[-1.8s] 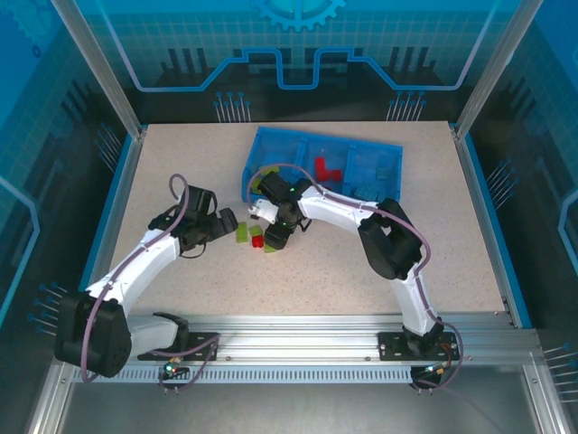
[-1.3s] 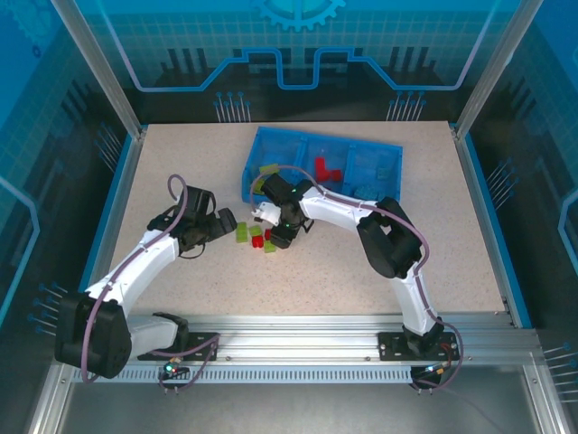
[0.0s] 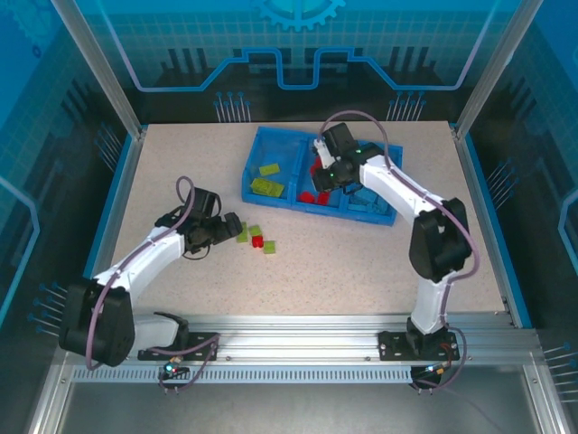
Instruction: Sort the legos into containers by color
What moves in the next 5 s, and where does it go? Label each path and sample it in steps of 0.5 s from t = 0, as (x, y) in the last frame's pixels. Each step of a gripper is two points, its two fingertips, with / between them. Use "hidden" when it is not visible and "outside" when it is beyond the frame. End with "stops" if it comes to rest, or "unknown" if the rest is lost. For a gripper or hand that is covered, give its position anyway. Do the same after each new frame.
small red lego brick: (316, 170) (315, 186) (314, 195) hidden hidden hidden (318, 197) hidden hidden hidden (316, 197)
long green lego brick: (242, 232) (242, 232) (242, 232) hidden hidden hidden hidden hidden (283, 185) stops
robot's left gripper: (206, 241)/(234, 228) (220, 237)/(248, 227) (225, 239)/(249, 232) (222, 239)/(245, 233) (224, 243)/(246, 238) (232, 238)/(249, 235) (234, 237)/(242, 236) (242, 195)/(250, 193) (269, 179)/(284, 177) (244, 181)/(273, 172) (197, 216)/(222, 198)
robot's right gripper: (319, 185)/(324, 183) (322, 195)/(329, 194) (324, 201)/(343, 198) (315, 203)/(335, 201) (315, 201)/(335, 198) (315, 201)/(335, 199) (318, 202)/(339, 200) (318, 207)/(338, 205) (309, 224)/(329, 219) (268, 242)/(283, 228) (256, 249)/(269, 234)

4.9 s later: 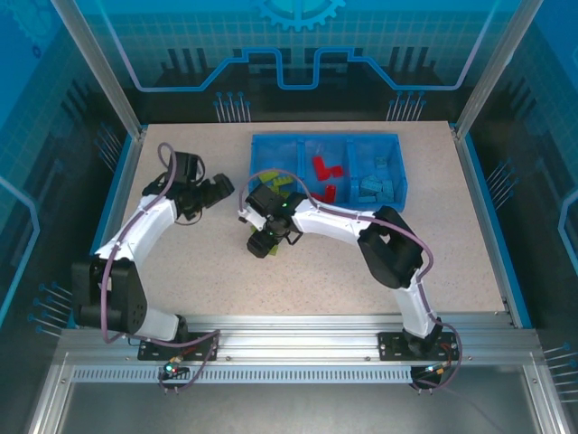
square green lego brick: (271, 248) (271, 248) (271, 248) (271, 248) hidden hidden hidden hidden hidden (289, 183) (289, 183)
robot's left gripper: (201, 206)/(227, 189) (192, 230)/(218, 212) (192, 231)/(217, 213) (216, 240)/(245, 232) (243, 255)/(273, 256) (257, 250)/(283, 253) (266, 249)/(275, 251) (271, 195)/(281, 195) (262, 187)/(289, 185) (239, 215)/(270, 211) (241, 235)/(271, 230)
robot's right gripper: (256, 249)/(269, 234) (258, 248)/(265, 239) (257, 236)/(261, 232) (320, 175)/(326, 174) (325, 190)/(336, 189) (319, 187)/(341, 187) (321, 183)/(344, 183) (328, 197)/(351, 197) (331, 206)/(353, 207) stops

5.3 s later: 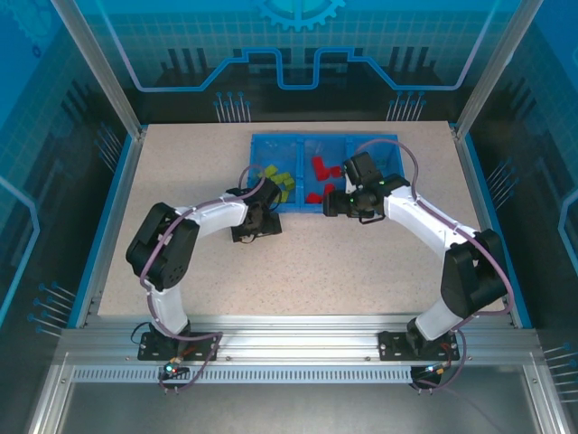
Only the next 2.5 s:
robot's left gripper: (244, 235)/(271, 230) (252, 232)/(263, 230) (252, 226)/(262, 224) (259, 179)/(276, 176) (237, 188)/(269, 183) (193, 211)/(226, 213)
robot's right gripper: (329, 209)/(352, 210) (329, 210)/(352, 211) (330, 211)/(352, 212) (337, 217)/(361, 217) (369, 216)/(397, 217) (388, 224)/(418, 224)

